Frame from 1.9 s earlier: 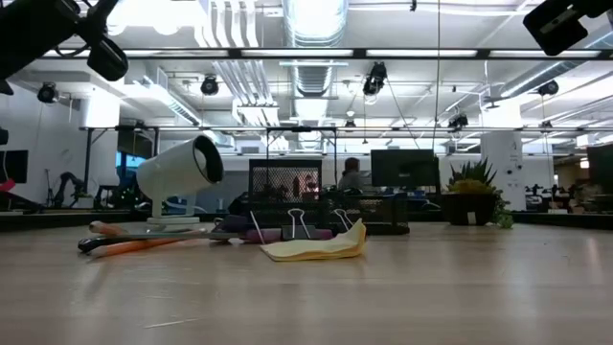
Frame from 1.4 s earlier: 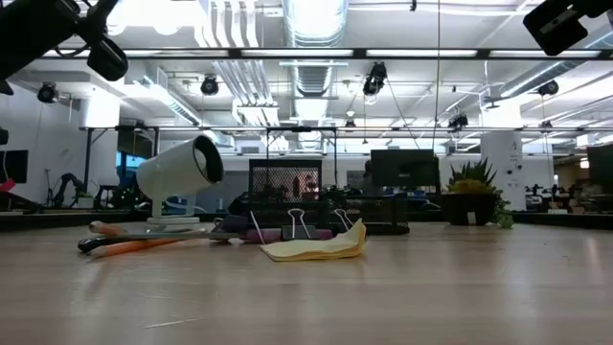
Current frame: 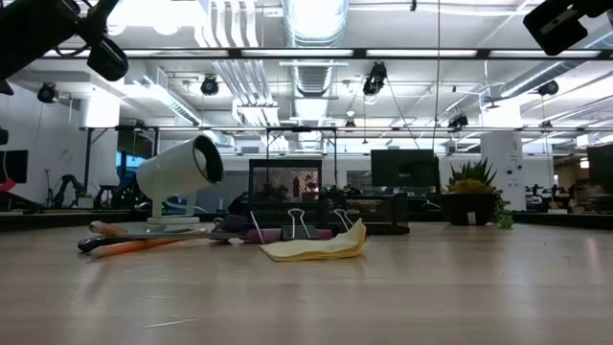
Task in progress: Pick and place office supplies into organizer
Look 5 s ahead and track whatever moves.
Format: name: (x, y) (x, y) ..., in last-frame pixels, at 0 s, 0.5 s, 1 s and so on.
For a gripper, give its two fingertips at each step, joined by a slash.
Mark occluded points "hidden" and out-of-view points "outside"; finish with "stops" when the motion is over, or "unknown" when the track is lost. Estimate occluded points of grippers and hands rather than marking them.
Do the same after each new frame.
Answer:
black binder clip: (342, 226) (342, 226) (342, 226) (342, 226) (342, 226) (342, 226) (342, 226) (342, 226) (342, 226) (351, 228) (366, 227)
robot's right gripper: outside outside outside (389, 50)/(393, 74) (357, 128)/(368, 146) (348, 189)/(369, 199) (348, 224)/(374, 224) (336, 220)/(362, 219) (328, 221)/(352, 224) (346, 226)/(358, 226) (353, 224)/(353, 224)

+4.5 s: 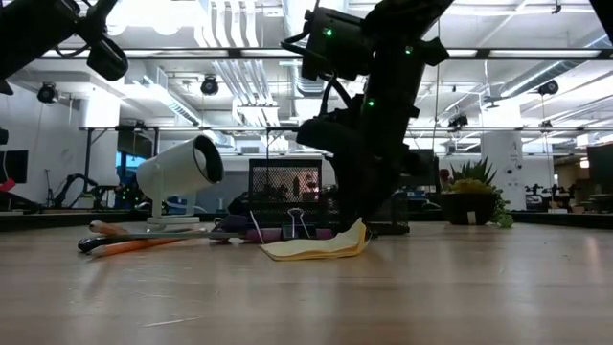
black binder clip: (351, 228) (366, 227) (418, 223) (418, 223) (418, 223) (418, 223) (411, 221) (405, 202) (366, 164) (291, 152) (275, 192)
black mesh desk organizer: (324, 202) (324, 202) (324, 202) (324, 202) (324, 202) (324, 202) (316, 203) (307, 203) stops
robot's right gripper: (346, 226)/(358, 226) (353, 224)/(353, 224) (393, 158)/(394, 158) (434, 187)/(436, 185) (440, 230)/(443, 225) (425, 239)/(430, 233) (426, 241)/(428, 238) (413, 220)/(414, 220) (366, 152)/(367, 153) (288, 170)/(289, 170) (270, 194)/(272, 195)

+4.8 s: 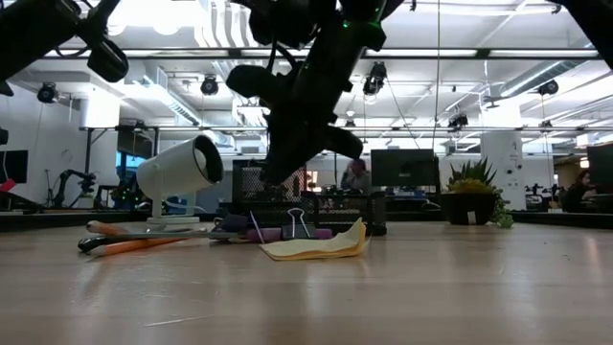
black binder clip: (272, 176) (280, 216) stops
black binder clip: (298, 228) (298, 228) (298, 228) (298, 228) (298, 228) (301, 229) (298, 212) (275, 188) (259, 184) (260, 203) (262, 213)
robot's right gripper: (269, 183)/(270, 183) (281, 196)/(294, 199) (300, 143)/(306, 148) (294, 192)/(298, 193) (288, 203)/(290, 204) (298, 220)/(299, 222) (308, 219)/(308, 219) (261, 141)/(262, 141) (251, 180)/(251, 180) (246, 180)/(251, 181) (252, 168)/(250, 168)

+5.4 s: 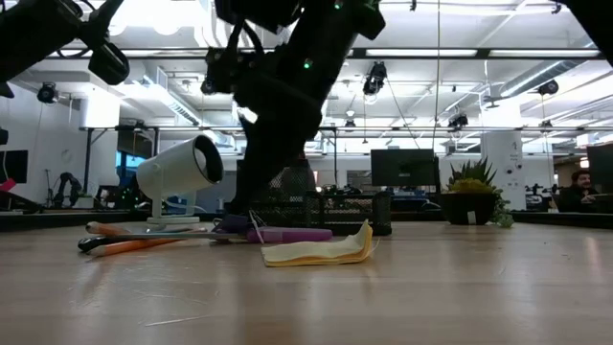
orange pencil: (111, 231) (111, 231) (111, 231) (113, 230) (89, 234) (89, 234) (89, 234) (89, 234) (89, 234) (87, 234) (82, 235)
robot's right gripper: (240, 202)/(245, 198) (234, 212)/(243, 207) (248, 216)/(254, 213) (253, 219)/(255, 218) (256, 203)/(256, 203) (256, 162)/(257, 162) (276, 204)/(277, 204) (271, 173)/(280, 171) (253, 187)/(245, 182) (240, 227)/(236, 216) (242, 237)/(240, 231)

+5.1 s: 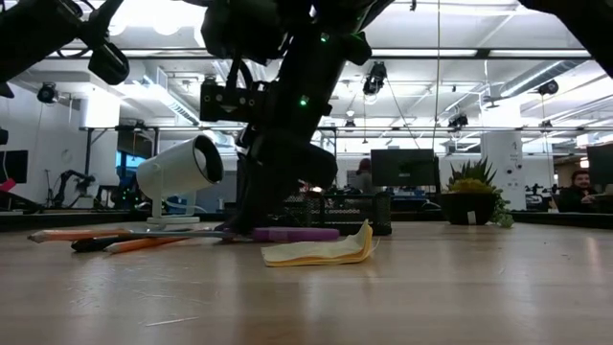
dark blue binder clip: (237, 227) (235, 148) (263, 172) (262, 192) (264, 210) (264, 210) (264, 210) hidden hidden (264, 210) (264, 210)
purple-handled scissors: (258, 234) (258, 234) (258, 234) (258, 234) (258, 234) (258, 234) (258, 234) (263, 234) (276, 234) (283, 234) (287, 234)
orange pencil: (156, 241) (157, 241) (157, 241) (157, 241) (157, 241) (157, 241) (157, 241) (164, 241) (181, 241) (187, 241) (187, 240)
robot's right gripper: (242, 235)/(241, 231) (244, 147)/(244, 146) (268, 165)/(268, 166) (254, 185)/(255, 186) (247, 178)/(261, 184) (242, 142)/(235, 140) (259, 187)/(247, 182) (238, 227)/(234, 218) (290, 218)/(280, 213) (319, 223)/(304, 220) (332, 240)/(322, 238)

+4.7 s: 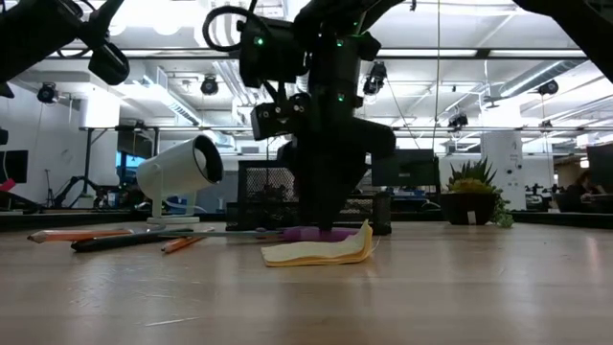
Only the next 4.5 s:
purple-handled scissors: (283, 234) (290, 234) (290, 181) (295, 144) (308, 131) (318, 124) (315, 139) (310, 146) stops
robot's right gripper: (324, 231)/(308, 227) (334, 246)/(328, 244) (321, 225)/(317, 223) (308, 110)/(308, 108) (341, 91)/(337, 87) (341, 112)/(337, 108) (338, 124)/(332, 121) (331, 130)/(324, 124) (318, 121)/(307, 108) (274, 124)/(274, 114)

